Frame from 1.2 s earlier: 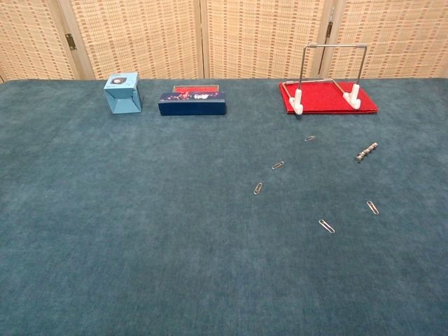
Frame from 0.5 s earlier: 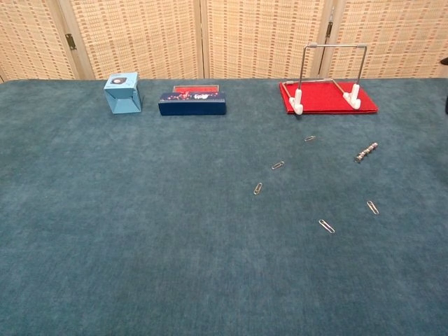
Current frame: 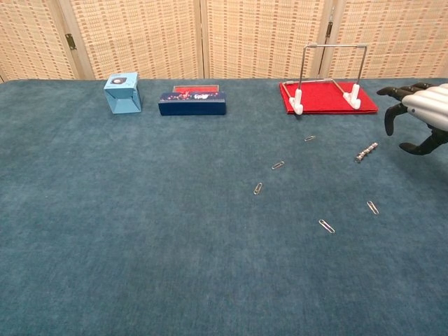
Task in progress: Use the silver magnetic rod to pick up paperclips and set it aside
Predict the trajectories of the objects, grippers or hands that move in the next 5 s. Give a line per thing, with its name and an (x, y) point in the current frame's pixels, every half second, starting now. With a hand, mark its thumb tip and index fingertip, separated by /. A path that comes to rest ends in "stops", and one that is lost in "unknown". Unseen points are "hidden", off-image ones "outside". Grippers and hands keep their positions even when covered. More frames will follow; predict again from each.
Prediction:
silver beaded magnetic rod: (366, 153) (366, 153) (366, 153) (366, 153) (369, 153) (370, 147) (366, 136) (356, 123) (346, 118) (337, 123) (331, 125)
silver and black robot hand: (400, 146)/(389, 134) (389, 144)/(379, 134) (374, 152)/(366, 142) (373, 150)/(368, 145) (375, 151)/(371, 146) (378, 145)/(375, 140) (375, 132)/(372, 127) (365, 120)/(363, 114) (355, 114)/(353, 108) (345, 119)/(343, 114) (340, 122)/(337, 116)

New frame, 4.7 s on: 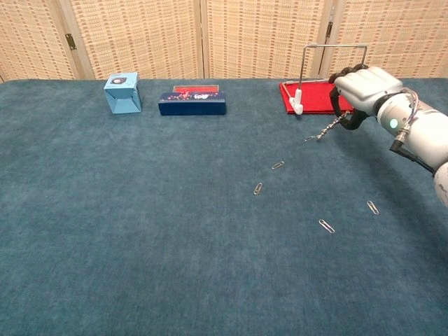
silver beaded magnetic rod: (333, 125) (330, 126) (336, 114) (308, 119) (288, 141) (288, 142) (293, 137) (330, 119) (417, 140) (443, 158) (447, 174)
small silver paperclip: (310, 139) (315, 139) (320, 126) (292, 132) (273, 155) (274, 158) (281, 152) (315, 134) (399, 151) (424, 168) (445, 171)
silver paperclip: (278, 165) (278, 165) (278, 165) (278, 165) (278, 165) (277, 164) (283, 156) (317, 140) (400, 158) (426, 175) hidden
silver and black robot hand: (341, 121)/(339, 116) (339, 122)/(336, 116) (346, 111)/(344, 104) (318, 115)/(316, 108) (297, 136)/(293, 130) (296, 137)/(293, 132) (301, 131)/(298, 126) (338, 115)/(335, 108) (429, 135)/(428, 126) outside outside

